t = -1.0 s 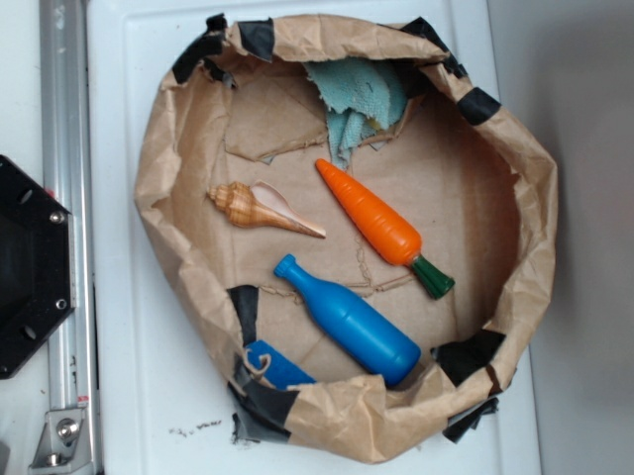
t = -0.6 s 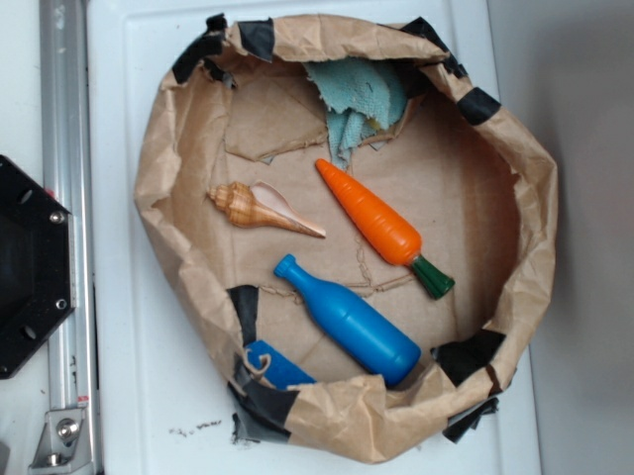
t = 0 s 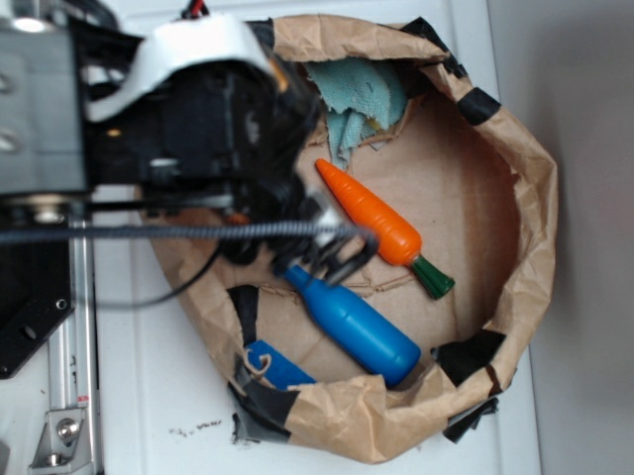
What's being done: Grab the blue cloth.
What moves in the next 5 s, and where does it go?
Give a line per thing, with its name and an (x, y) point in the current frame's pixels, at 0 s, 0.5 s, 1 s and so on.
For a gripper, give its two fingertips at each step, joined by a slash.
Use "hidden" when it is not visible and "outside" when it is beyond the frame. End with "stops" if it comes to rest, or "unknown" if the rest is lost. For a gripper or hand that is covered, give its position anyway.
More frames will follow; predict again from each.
light blue cloth: (357, 101) (357, 101) hidden hidden (357, 101) (357, 101) (357, 101) (357, 101) (357, 101) (357, 119) (368, 209)
robot's right gripper: (255, 129)/(316, 234) (312, 98)/(388, 161) (369, 88)/(433, 148) (386, 87)/(429, 137) (351, 96)/(386, 135) (292, 67)/(355, 127) (319, 51)/(382, 108) (324, 55)/(383, 112) (345, 67)/(375, 97) (357, 86)/(374, 103) (380, 204)/(390, 237)

